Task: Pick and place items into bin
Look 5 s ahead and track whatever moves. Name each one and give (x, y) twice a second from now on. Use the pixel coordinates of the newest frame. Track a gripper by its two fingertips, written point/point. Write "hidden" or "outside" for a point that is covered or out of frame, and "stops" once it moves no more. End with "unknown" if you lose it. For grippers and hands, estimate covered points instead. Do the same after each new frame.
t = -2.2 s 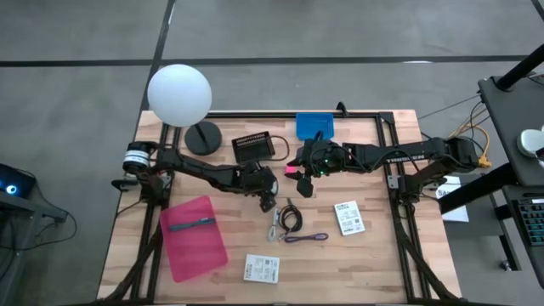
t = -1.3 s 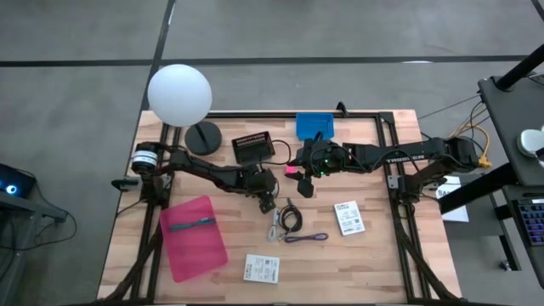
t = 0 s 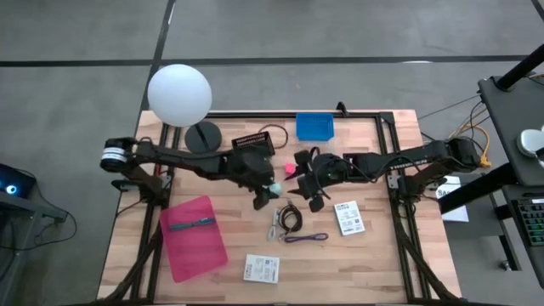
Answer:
light blue block: (275, 190) (274, 190) (274, 190) (274, 190) (274, 190) (275, 191) (275, 191) (278, 186) (281, 179) (285, 172) (290, 153)
robot's left gripper: (277, 186)/(279, 195) (277, 181)/(278, 190) (277, 183)/(278, 191) (278, 187)/(278, 195) (279, 188)/(278, 197) (279, 189)/(278, 197) (279, 190)/(278, 198) (279, 185)/(279, 195) (278, 184)/(278, 194) (274, 173)/(276, 183) (270, 165)/(273, 175)
robot's right gripper: (288, 191)/(285, 181) (282, 190)/(279, 180) (281, 192)/(276, 180) (278, 191)/(273, 180) (278, 194)/(273, 184) (278, 195)/(274, 187) (277, 194)/(274, 188) (277, 193)/(275, 187) (282, 191)/(280, 185) (287, 177)/(287, 171) (290, 155)/(290, 150)

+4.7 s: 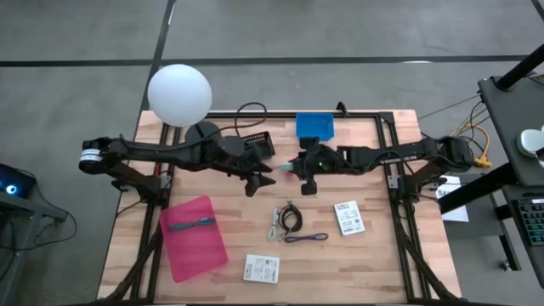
light blue block: (286, 167) (293, 143) (306, 126) (317, 129) stops
robot's right gripper: (289, 169)/(289, 163) (293, 146)/(294, 141) (307, 128)/(309, 123) (317, 132)/(319, 128) (317, 135)/(319, 131) (317, 135)/(320, 130) (317, 135)/(320, 130) (316, 132)/(321, 123) (307, 145)/(309, 135) (301, 158)/(302, 147) (295, 169)/(296, 157)

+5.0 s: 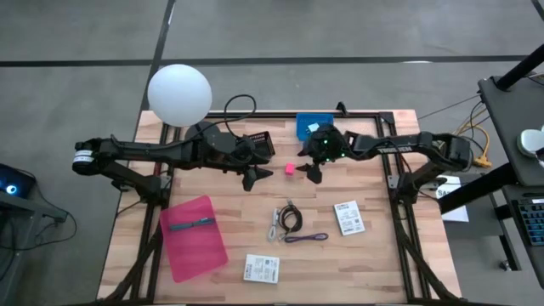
pink block: (290, 169) (290, 169) (290, 169) (290, 169) (290, 169) (290, 169) (290, 169) (290, 168) (292, 166) (295, 153) (308, 131)
robot's right gripper: (295, 169)/(296, 157) (290, 175)/(292, 159) (285, 174)/(287, 160) (286, 175)/(288, 160) (287, 175)/(288, 160) (288, 175)/(289, 161) (288, 175)/(289, 161) (288, 173)/(289, 164) (289, 172)/(290, 165) (292, 159)/(294, 152) (304, 133)/(308, 127)

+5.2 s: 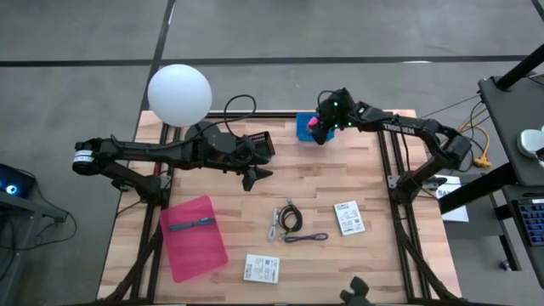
pink block: (314, 122) (316, 125) (320, 128) hidden hidden (322, 131) (322, 131) hidden hidden hidden hidden
robot's left gripper: (269, 162)/(272, 172) (269, 162)/(272, 172) (269, 162)/(272, 172) (269, 162)/(272, 172) (269, 162)/(272, 172) (271, 166)/(275, 175) (272, 193)/(279, 198) (270, 204)/(279, 207) (268, 207)/(277, 211) (268, 212)/(276, 216) (273, 212)/(281, 216)
robot's right gripper: (309, 127)/(314, 122) (313, 129)/(317, 125) (315, 134)/(320, 129) (314, 134)/(320, 128) (306, 129)/(310, 122) (307, 135)/(309, 126) (305, 143)/(307, 134) stops

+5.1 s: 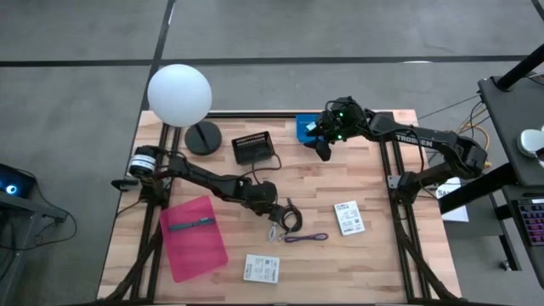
white bundled cable: (274, 225) (274, 225) (274, 225) (272, 225) (271, 224) (270, 224) (267, 226) (243, 225) (213, 224) (196, 222) (187, 218)
robot's left gripper: (273, 213)/(281, 216) (273, 213)/(280, 216) (274, 214)/(279, 216) (276, 215)/(277, 216) (276, 216)/(276, 216) (277, 219)/(277, 219) (276, 218)/(276, 218) (253, 218)/(253, 218) (221, 216)/(222, 216) (208, 212)/(208, 213) (197, 213)/(197, 214)

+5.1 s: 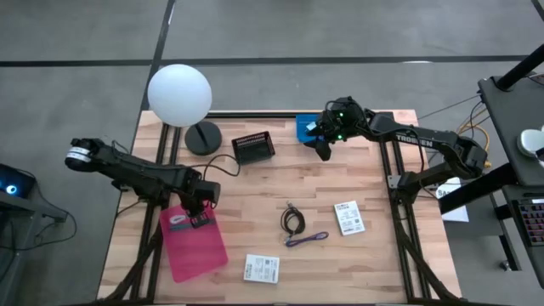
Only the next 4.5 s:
robot's left gripper: (197, 213)/(197, 214) (197, 214)/(198, 215) (199, 213)/(201, 216) (209, 212)/(210, 216) (242, 209)/(243, 213) (256, 203)/(257, 207) stops
robot's right gripper: (303, 144)/(306, 136) (303, 144)/(306, 136) (303, 144)/(306, 136) (303, 144)/(306, 136) (303, 144)/(306, 136) (303, 146)/(306, 138) (300, 161)/(300, 152) (298, 184)/(296, 173) (298, 202)/(297, 192) (298, 217)/(297, 208)

